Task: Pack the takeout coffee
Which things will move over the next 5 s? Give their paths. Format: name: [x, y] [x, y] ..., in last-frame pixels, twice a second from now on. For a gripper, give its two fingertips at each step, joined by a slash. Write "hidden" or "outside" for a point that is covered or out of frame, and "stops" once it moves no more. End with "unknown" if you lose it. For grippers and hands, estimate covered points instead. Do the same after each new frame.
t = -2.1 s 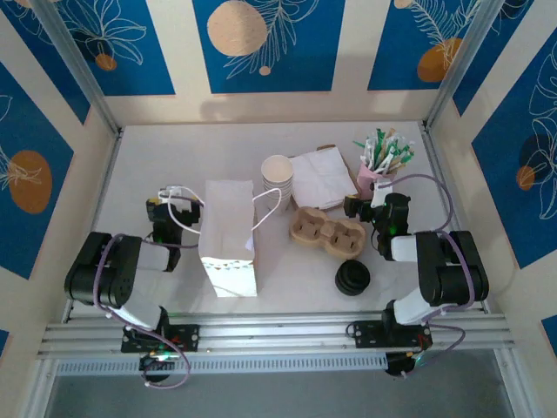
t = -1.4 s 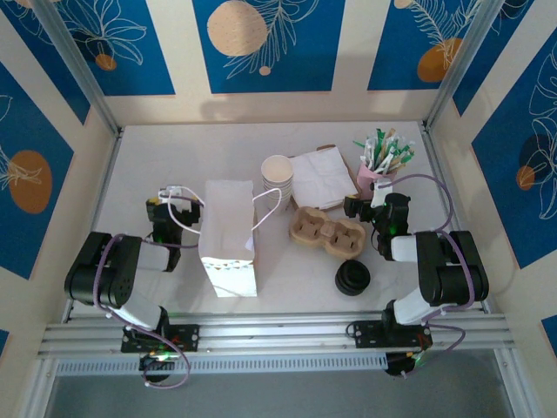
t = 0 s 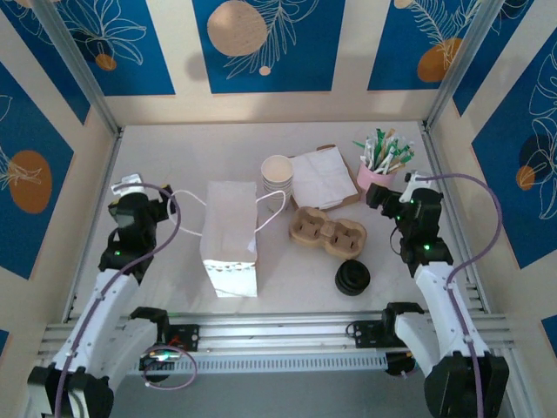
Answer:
paper coffee cup: [278, 173] [278, 173] [278, 173] [278, 173] [278, 173] [278, 173] [278, 173] [277, 173] [275, 172] [274, 166] [277, 152]
robot's left gripper: [126, 199]/[161, 188] [133, 219]/[166, 208] [141, 222]/[169, 208] [152, 215]/[171, 206] [158, 212]/[172, 205] [164, 214]/[176, 208] stops
robot's right gripper: [376, 185]/[408, 192] [382, 174]/[408, 189] [354, 147]/[377, 158] [314, 149]/[334, 154] [301, 159]/[315, 162] [291, 167]/[302, 170] [288, 168]/[298, 170] [290, 169]/[295, 170] [291, 166]/[292, 166] [290, 160]/[291, 161] [294, 147]/[295, 147]

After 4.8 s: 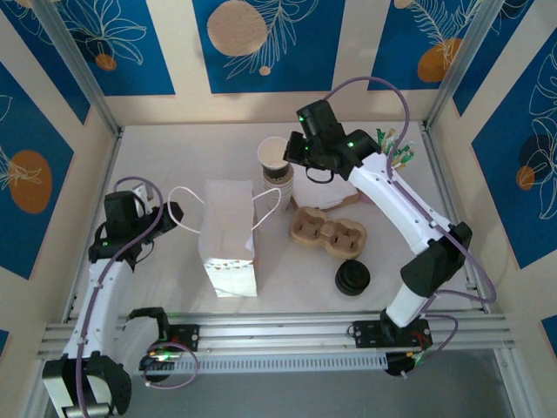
paper coffee cup: [275, 158] [281, 145] [312, 160] [308, 201] [304, 241] [301, 257] [298, 256] [296, 256] [297, 257] stops
robot's right gripper: [292, 151]/[293, 151] [300, 139]/[301, 140] [334, 159]/[335, 160] [343, 204]/[344, 205] [326, 239]/[326, 239] [315, 245]/[315, 245] [310, 247]/[311, 247] [311, 248]/[311, 248] [313, 249]/[317, 250] [315, 244]/[329, 247] [341, 234]/[366, 244]

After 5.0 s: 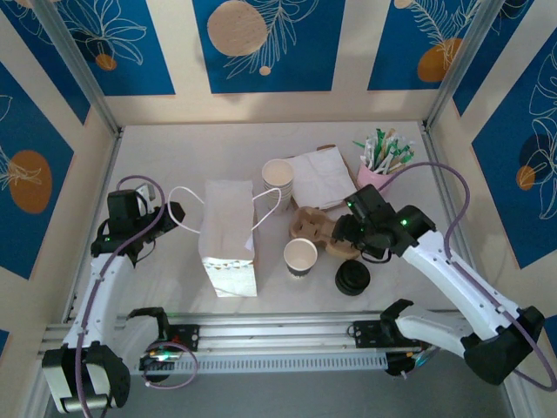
black cup lid: [354, 274] [354, 274] [354, 274] [354, 274] [354, 274] [354, 272] [354, 269] [347, 262] [335, 251] [321, 249] [312, 251]
robot's right gripper: [341, 233]/[366, 244] [344, 259]/[372, 271] [343, 266]/[370, 278] [343, 266]/[369, 278] [344, 266]/[369, 278] [345, 266]/[368, 277] [346, 261]/[367, 272] [339, 256]/[361, 264] [327, 244]/[351, 248] [311, 244]/[335, 243] [305, 247]/[329, 244]

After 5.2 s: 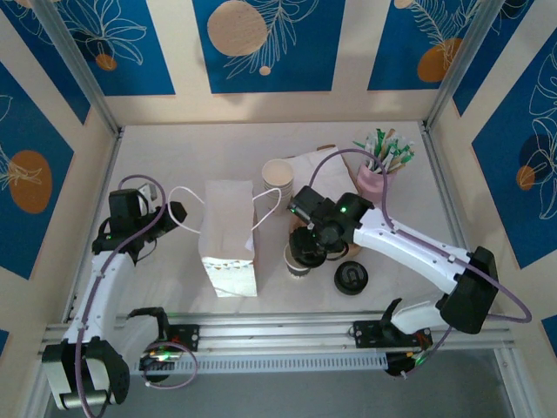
black cup lid: [308, 252] [304, 253] [301, 253] stops
robot's right gripper: [299, 250]/[323, 246] [293, 252]/[316, 248] [292, 252]/[315, 248] [289, 253]/[313, 249] [288, 252]/[312, 247] [286, 252]/[309, 248] [286, 254]/[310, 249] [288, 255]/[311, 250] [289, 255]/[312, 252] [288, 254]/[311, 252] [289, 251]/[314, 250]

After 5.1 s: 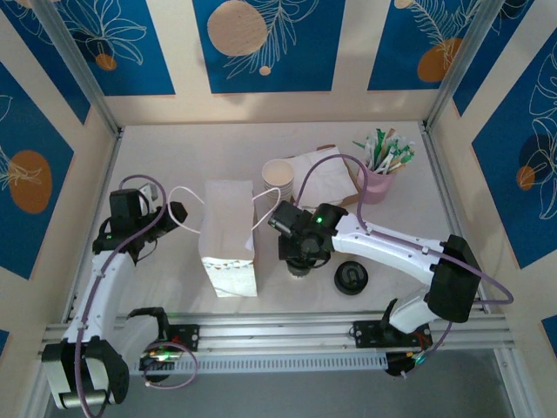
robot's right gripper: [289, 251]/[315, 250] [289, 249]/[319, 248] [288, 240]/[320, 240] [315, 221]/[342, 226] [315, 224]/[340, 228] [315, 229]/[339, 232] [315, 231]/[337, 233] [318, 230]/[336, 233] [319, 224]/[337, 228] [320, 227]/[338, 232] [320, 227]/[339, 232]

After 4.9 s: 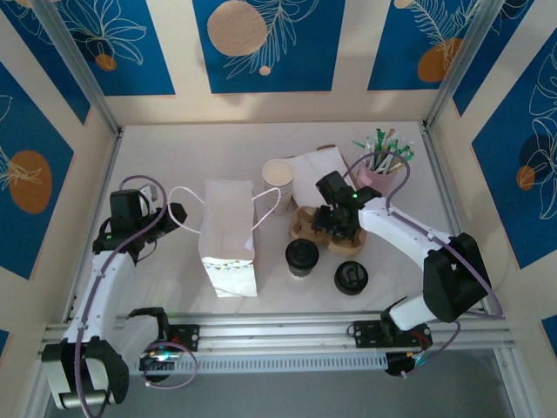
brown cardboard cup carrier: [328, 230] [329, 230] [327, 226] [326, 227] [326, 226] [327, 224] [326, 225] [325, 225] [328, 217] [325, 202] [322, 184]
robot's left gripper: [171, 219]/[183, 212] [171, 219]/[183, 212] [171, 219]/[183, 212] [171, 219]/[183, 212] [171, 219]/[183, 212] [171, 219]/[183, 212] [171, 219]/[183, 212] [171, 219]/[183, 212] [171, 219]/[183, 212] [155, 208]/[177, 199] [136, 214]/[165, 203]
robot's right gripper: [320, 226]/[338, 231] [319, 230]/[338, 234] [319, 225]/[335, 229] [317, 226]/[334, 229] [315, 226]/[332, 230] [318, 225]/[330, 228] [322, 224]/[335, 228] [318, 225]/[331, 230] [323, 218]/[335, 222] [328, 195]/[341, 198] [323, 169]/[337, 168]

